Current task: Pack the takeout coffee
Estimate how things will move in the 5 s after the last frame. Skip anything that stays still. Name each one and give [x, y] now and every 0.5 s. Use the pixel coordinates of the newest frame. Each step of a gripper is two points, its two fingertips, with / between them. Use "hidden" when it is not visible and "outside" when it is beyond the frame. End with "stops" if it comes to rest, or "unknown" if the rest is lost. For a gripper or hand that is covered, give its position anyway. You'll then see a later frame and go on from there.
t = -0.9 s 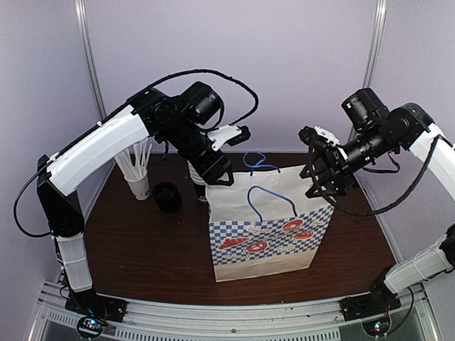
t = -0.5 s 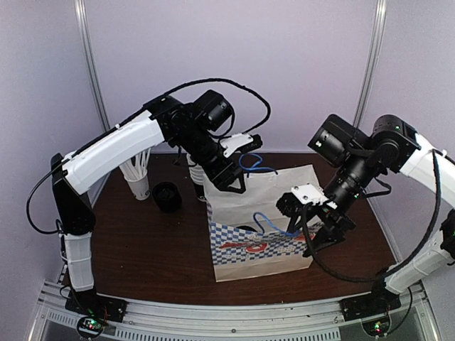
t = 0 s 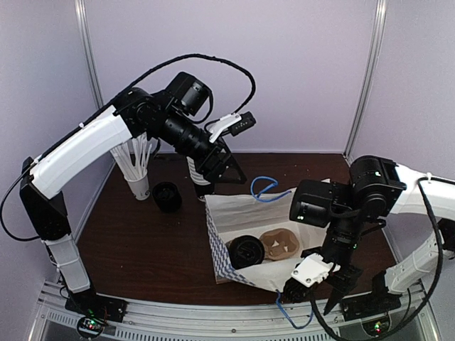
checkered paper bag with blue handles: [269, 238] [268, 238] [263, 226] [261, 219] stops
white paper-wrapped straw: [139, 166] [139, 166] [139, 166] [139, 166] [139, 166] [139, 166] [139, 165] [140, 159] [151, 125] [213, 115] [284, 187]
robot's left gripper: [237, 167]/[245, 182] [239, 173]/[246, 186] [229, 164]/[239, 179] [170, 150]/[188, 159] [131, 156]/[145, 157] [137, 152]/[146, 151] [144, 149]/[148, 149] [141, 140]/[141, 140] [122, 90]/[122, 90] [175, 80]/[175, 80] [273, 144]/[275, 146]
robot's right gripper: [325, 313]/[302, 297] [326, 314]/[303, 298] [308, 281]/[291, 260] [305, 223]/[293, 195] [315, 189]/[310, 166] [329, 174]/[327, 155] [330, 174]/[328, 155] [328, 174]/[327, 156] [327, 167]/[327, 151] [328, 157]/[331, 143] [328, 156]/[332, 144]

